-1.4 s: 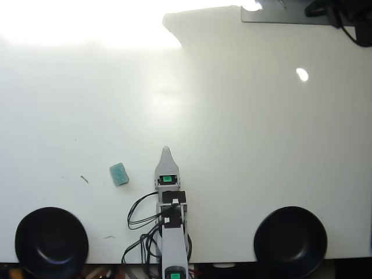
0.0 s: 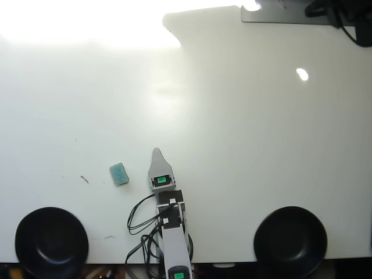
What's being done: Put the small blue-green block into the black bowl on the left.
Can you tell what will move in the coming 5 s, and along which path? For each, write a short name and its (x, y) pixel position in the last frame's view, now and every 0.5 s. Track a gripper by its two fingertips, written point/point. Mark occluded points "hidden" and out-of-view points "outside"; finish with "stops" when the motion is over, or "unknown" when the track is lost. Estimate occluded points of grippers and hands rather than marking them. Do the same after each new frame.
small blue-green block: (119, 174) (119, 174) (119, 174) (119, 174) (119, 173) (113, 173) (88, 177) (62, 200) (45, 237) (43, 249) (46, 243)
gripper: (156, 142)/(159, 160) (136, 139)/(152, 151) (107, 165)/(132, 166) (101, 175)/(125, 173) (104, 172)/(121, 170) (103, 173)/(114, 171) (79, 167)/(89, 165) (37, 204)/(45, 199) (29, 259)/(36, 254) (27, 262)/(34, 257) (22, 263)/(36, 254)

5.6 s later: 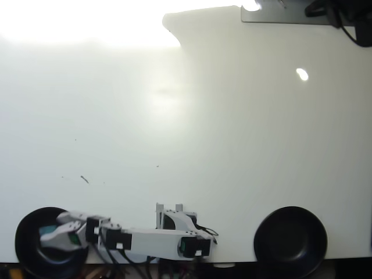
gripper: (26, 237)/(47, 226) (58, 179)/(82, 173) (103, 145)/(124, 151) (154, 133)/(160, 150) (174, 144)/(174, 163) (160, 145)/(160, 164) stops

